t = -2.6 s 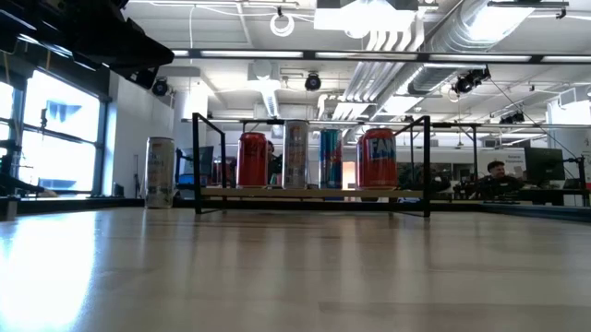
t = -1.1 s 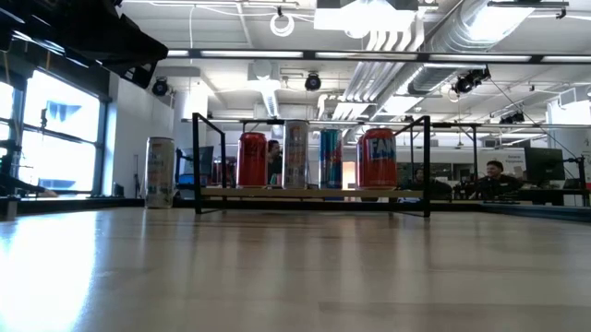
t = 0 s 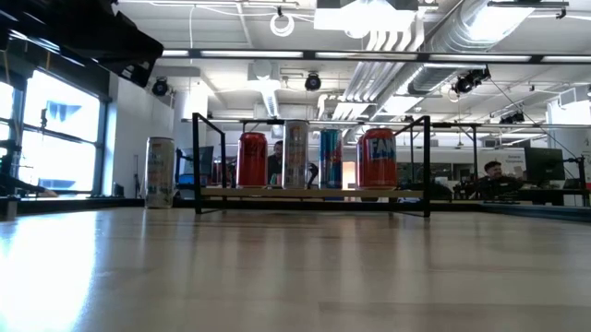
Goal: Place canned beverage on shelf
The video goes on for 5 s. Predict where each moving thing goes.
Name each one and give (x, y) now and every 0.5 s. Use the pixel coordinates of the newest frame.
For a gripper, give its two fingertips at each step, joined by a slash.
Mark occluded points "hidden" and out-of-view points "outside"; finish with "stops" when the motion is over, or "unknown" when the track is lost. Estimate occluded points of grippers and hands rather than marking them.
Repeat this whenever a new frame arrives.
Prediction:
blue Red Bull can: hidden (469, 69) (360, 79) (337, 128) (334, 151) stops
robot's left gripper: (163, 37)/(163, 37) (159, 34)/(159, 34) (162, 32)/(162, 32) (181, 47)/(181, 47) (183, 50)/(183, 50) (183, 50)/(183, 50) (189, 56)/(189, 56) (191, 56)/(191, 56) (201, 60)/(201, 60) (168, 61)/(168, 61) (169, 98)/(170, 98)
robot's right gripper: outside (436, 36)/(445, 43) (332, 43)/(333, 51) (319, 110)/(320, 114) (317, 139)/(319, 141) (313, 135)/(316, 137) (310, 90)/(315, 94) (302, 46)/(302, 46) (313, 68)/(313, 68) (319, 69)/(319, 69) (319, 72)/(319, 72)

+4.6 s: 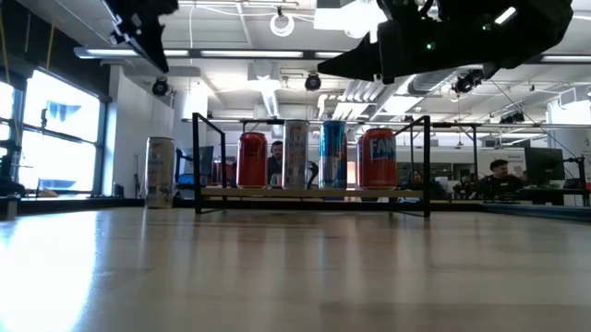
white Celsius can: (160, 172) (160, 172) (160, 172) (160, 172) (160, 172) (160, 172) (160, 172) (155, 172) (127, 136) (152, 144) (177, 153)
robot's left gripper: (165, 66)/(165, 66) (165, 102)/(167, 102) (152, 120)/(163, 123) (144, 129)/(161, 130) (152, 132)/(169, 132) (152, 139)/(168, 140) (153, 140)/(168, 140) (151, 136)/(164, 136) (125, 100)/(140, 98) (86, 89)/(102, 81) (148, 111)/(166, 99)
robot's right gripper: (319, 68)/(319, 68) (319, 75)/(319, 75) (322, 89)/(322, 89) (321, 87)/(321, 87) (321, 87)/(321, 87) (321, 87)/(321, 87) (321, 87)/(321, 87) (321, 87)/(321, 87) (321, 87)/(321, 87) (323, 94)/(323, 94) (323, 95)/(323, 95)

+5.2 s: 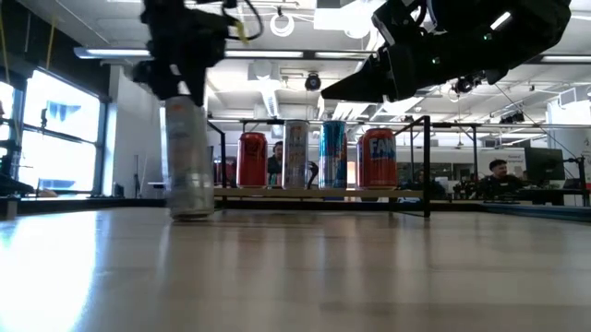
white Celsius can: (187, 157) (226, 159) (224, 161) (222, 161) (222, 161) (222, 162) (225, 162) stops
robot's left gripper: (177, 110)/(195, 99) (219, 120)/(237, 112) (218, 115)/(239, 103) (215, 94)/(226, 80) (204, 86)/(205, 82) (207, 99)/(207, 99) (207, 97)/(207, 96) (204, 84)/(204, 84) (194, 114)/(194, 114) (187, 120)/(187, 120) (189, 117)/(189, 117)
robot's right gripper: (323, 94)/(323, 94) (323, 95)/(323, 95) (323, 95)/(323, 95) (321, 87)/(321, 87) (251, 111)/(251, 111) (220, 136)/(220, 136) (247, 136)/(247, 136) (281, 106)/(281, 106) (261, 79)/(267, 85) (223, 94)/(244, 103) (220, 107)/(240, 116)

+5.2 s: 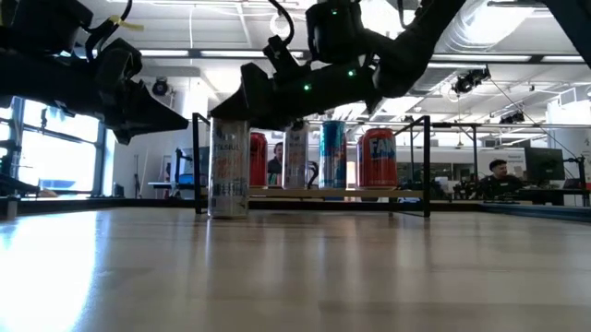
white Celsius can: (229, 163) (226, 162) (259, 126) (287, 126) (291, 138) (292, 147) stops
robot's right gripper: (216, 114)/(237, 122) (215, 113)/(229, 120) (237, 80)/(247, 86) (277, 84)/(279, 88) (280, 100)/(283, 103) (282, 109)/(286, 112) (282, 109)/(288, 112) (281, 79)/(285, 83) (288, 96)/(289, 97) (276, 90)/(276, 90) (272, 116)/(272, 116)

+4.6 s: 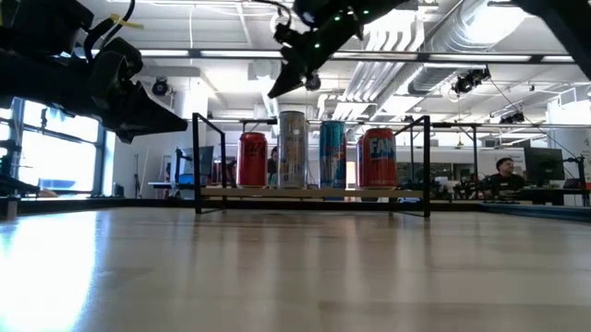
robot's left gripper: (188, 118)/(188, 118) (187, 120)/(187, 120) (187, 121)/(187, 120) (178, 140)/(178, 140) (172, 118)/(172, 118) (117, 52)/(117, 52) outside outside outside outside outside
robot's right gripper: (270, 96)/(270, 96) (273, 117)/(273, 117) (273, 111)/(273, 111) (218, 74)/(218, 74) (227, 87)/(227, 87) (296, 112)/(296, 112) (321, 134)/(321, 134) (324, 131)/(324, 131) (331, 125)/(331, 125) stops

